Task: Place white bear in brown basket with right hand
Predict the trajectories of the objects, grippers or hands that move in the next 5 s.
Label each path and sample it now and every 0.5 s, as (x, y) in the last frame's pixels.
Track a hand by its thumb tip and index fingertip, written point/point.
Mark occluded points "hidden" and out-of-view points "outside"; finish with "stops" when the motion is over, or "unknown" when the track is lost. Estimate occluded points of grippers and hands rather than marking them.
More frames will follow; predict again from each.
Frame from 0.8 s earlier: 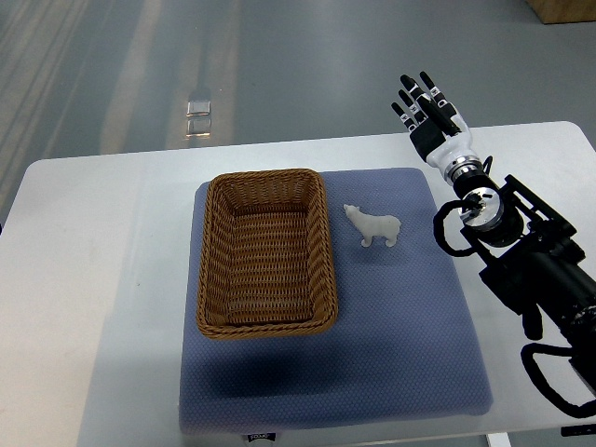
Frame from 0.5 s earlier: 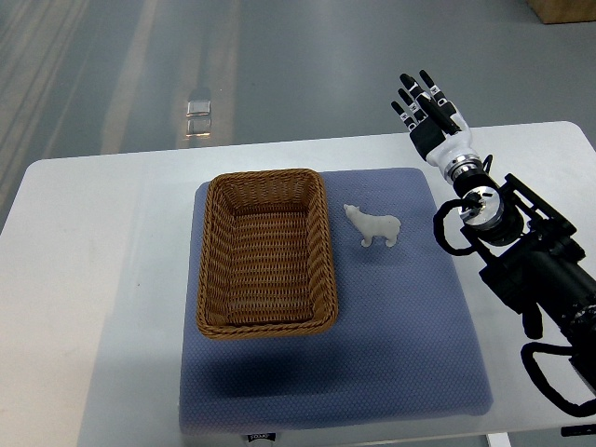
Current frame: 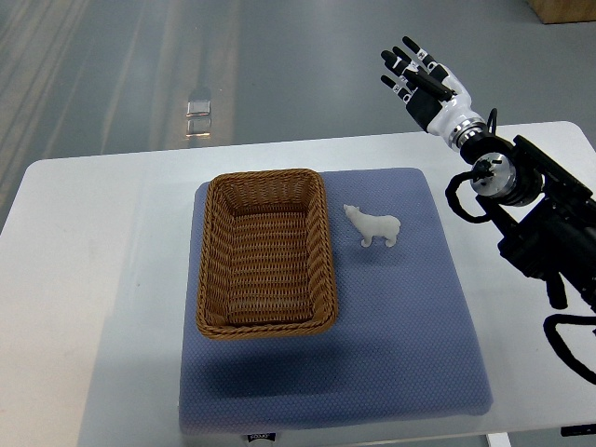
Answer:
white toy bear: (373, 225) (373, 225) (373, 225) (373, 225) (373, 225) (376, 218) (387, 182) (389, 144) (341, 121) (260, 191) (276, 213)
right robot hand: (384, 54)/(405, 39) (390, 103)/(376, 66) (388, 153)/(356, 104) (376, 199)/(348, 153) (369, 228)/(346, 185) (367, 236)/(350, 201) (378, 199)/(363, 177) (380, 160)/(366, 149) (334, 141)/(317, 125) (255, 212)/(240, 176) (268, 232)/(256, 208)

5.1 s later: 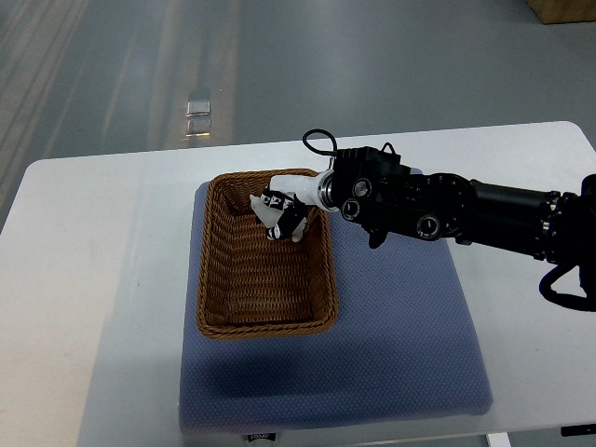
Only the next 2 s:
right robot hand: (269, 237)/(258, 215) (273, 249)/(255, 209) (241, 209)/(227, 154) (316, 97)/(334, 66) (395, 78)/(413, 74)

